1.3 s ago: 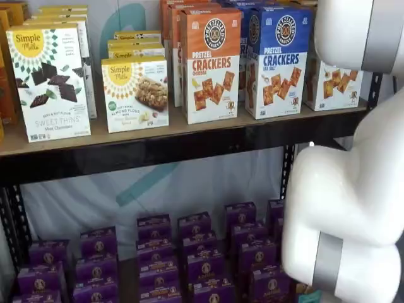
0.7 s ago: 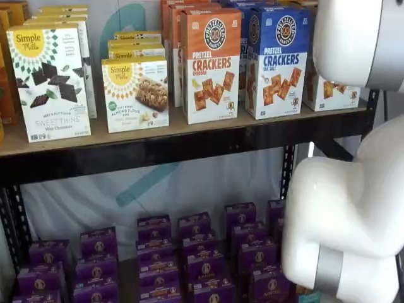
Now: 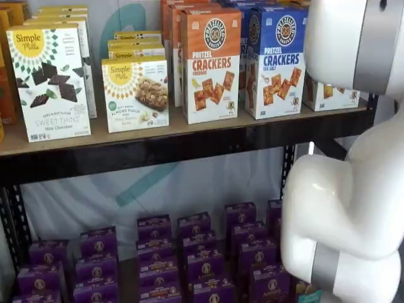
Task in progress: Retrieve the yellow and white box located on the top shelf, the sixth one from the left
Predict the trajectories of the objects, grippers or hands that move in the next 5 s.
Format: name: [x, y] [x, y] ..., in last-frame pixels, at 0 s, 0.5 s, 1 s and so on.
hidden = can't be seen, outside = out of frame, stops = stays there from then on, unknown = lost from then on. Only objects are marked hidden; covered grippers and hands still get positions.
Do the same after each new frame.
yellow and white pretzel cracker box: [336, 57] [336, 57] [336, 57] [336, 57] [338, 58] [340, 58] [341, 58] [342, 58] [342, 58] [342, 58] [351, 62]

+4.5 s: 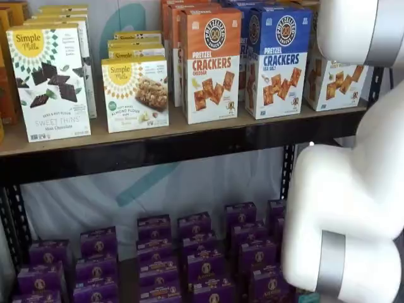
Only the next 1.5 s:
yellow and white pretzel cracker box: [342, 58] [351, 62] [358, 71] [362, 80]

